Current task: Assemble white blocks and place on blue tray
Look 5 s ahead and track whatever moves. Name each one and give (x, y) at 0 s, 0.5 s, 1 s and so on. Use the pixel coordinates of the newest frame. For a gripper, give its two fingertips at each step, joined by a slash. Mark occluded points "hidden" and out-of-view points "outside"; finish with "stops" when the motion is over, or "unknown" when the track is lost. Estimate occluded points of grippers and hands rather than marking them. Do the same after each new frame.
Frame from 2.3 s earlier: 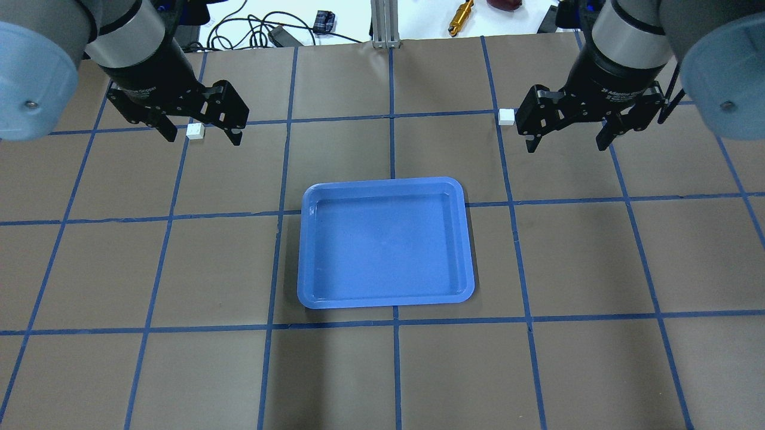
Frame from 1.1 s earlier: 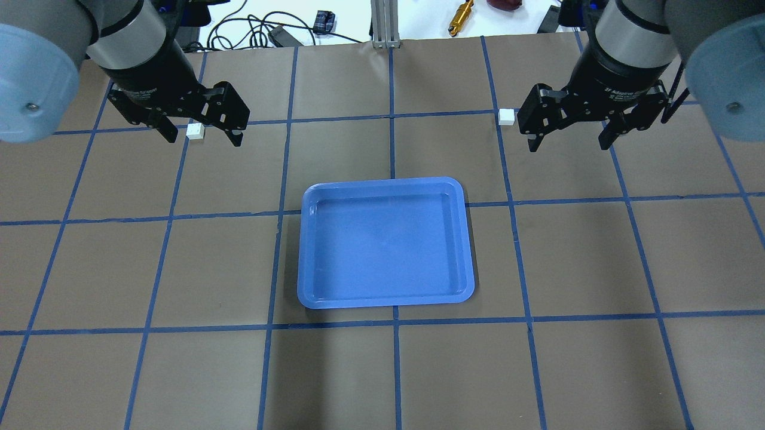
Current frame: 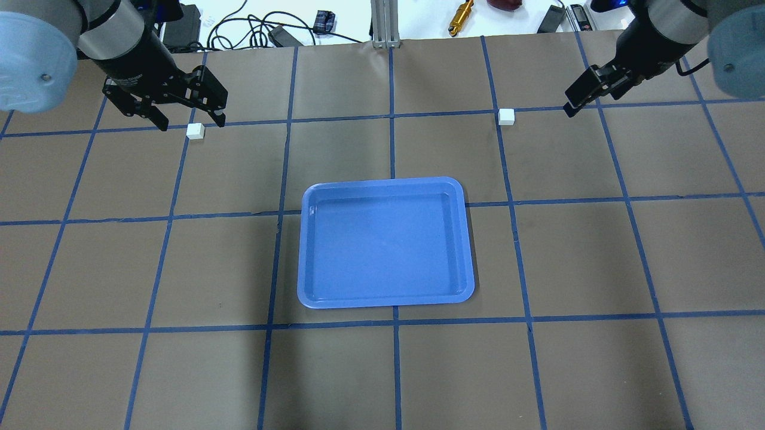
robot's left gripper: (171, 127)/(223, 123) (179, 118)/(222, 116) (171, 114)/(212, 113) (169, 125)/(207, 125) (164, 128)/(201, 128) (171, 137)/(207, 137) (176, 131)/(210, 132) (185, 131)/(214, 130) (190, 132)/(209, 132) stops
robot's right gripper: (567, 112)/(609, 97) (560, 108)/(591, 93) (555, 113)/(578, 93) (545, 122)/(563, 100) (539, 116)/(554, 90) (535, 112)/(546, 85) (528, 113)/(538, 84) (520, 125)/(527, 96) (510, 124)/(514, 95) (509, 124)/(510, 96) (508, 129)/(508, 101)

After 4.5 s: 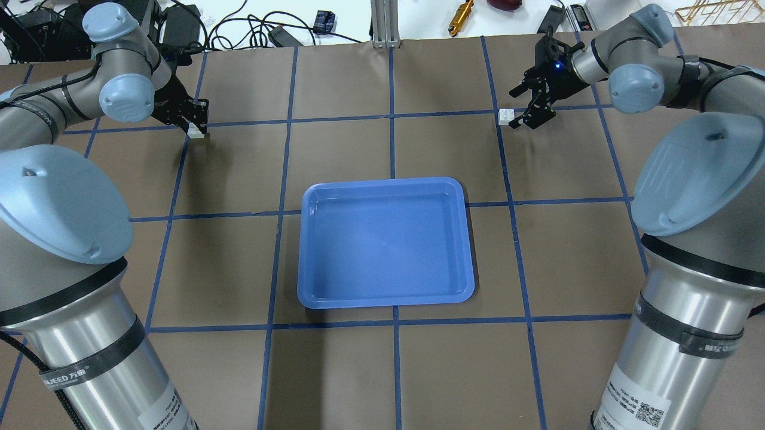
white block: (195, 131) (205, 129) (223, 131) (271, 154) (325, 188) (359, 219) (376, 238) (382, 247) stops
white block: (506, 117) (506, 117) (506, 117) (503, 115) (497, 114) (490, 118) (479, 136) (467, 162) (454, 179) (444, 194) (427, 213)
robot's left gripper: (192, 131)/(205, 131) (194, 129)/(208, 128) (225, 134)/(240, 133) (269, 164)/(285, 164) (326, 191)/(343, 190) (358, 224)/(375, 222) (371, 244)/(388, 241) (375, 249)/(391, 246) (367, 249)/(398, 242) (347, 232)/(388, 224) (335, 237)/(371, 231)
robot's right gripper: (509, 124)/(510, 96) (508, 130)/(507, 102) (506, 130)/(505, 110) (503, 126)/(503, 114) (499, 117)/(499, 105) (491, 117)/(490, 105) (481, 148)/(480, 134) (469, 175)/(467, 161) (454, 189)/(452, 174) (445, 204)/(444, 189) (428, 222)/(427, 206)

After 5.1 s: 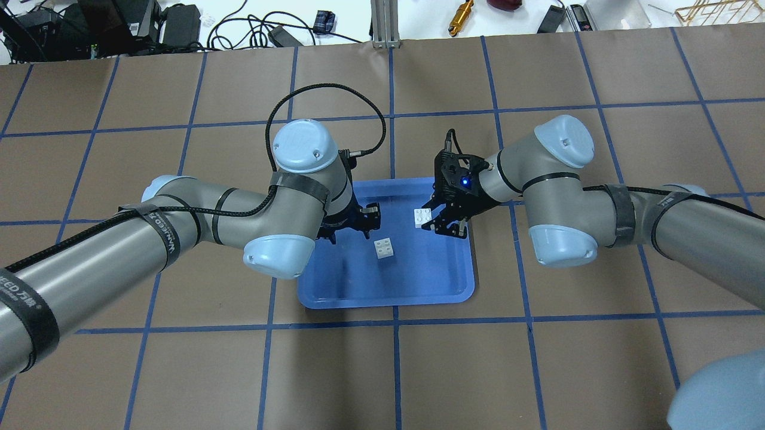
white block: (423, 217) (417, 229) (413, 233) (409, 236) (404, 240) stops
robot's left gripper: (335, 240)/(368, 234) (347, 247)/(352, 246) (358, 250)/(359, 250) (368, 253)/(369, 253) (372, 256)/(372, 256) stops
robot's right gripper: (424, 227)/(424, 210) (416, 241)/(415, 224) (413, 242)/(412, 226) (409, 246)/(408, 229) (406, 250)/(405, 234) (400, 254)/(399, 238) (399, 253)/(398, 236) (399, 254)/(398, 236) (400, 257)/(399, 231) (401, 254)/(401, 225) (404, 243)/(405, 212)

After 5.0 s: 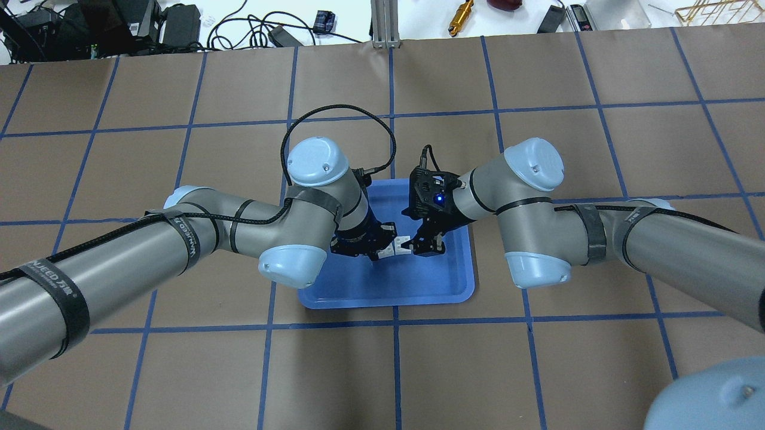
robot's left gripper: (375, 257)/(375, 257) (375, 257)/(376, 257) (376, 256)/(376, 256) (376, 257)/(377, 256) (377, 256)/(377, 256) (376, 255)/(377, 255) (377, 254)/(377, 254) (377, 253)/(377, 253) (369, 241)/(370, 241) (327, 220)/(331, 219) (259, 199)/(265, 199)
robot's right gripper: (404, 243)/(405, 213) (413, 231)/(417, 200) (416, 233)/(421, 202) (427, 234)/(433, 205) (435, 219)/(447, 191) (459, 184)/(484, 164) (479, 158)/(515, 148) (508, 160)/(557, 153) (530, 167)/(586, 163) (535, 174)/(598, 180) (541, 183)/(607, 194)

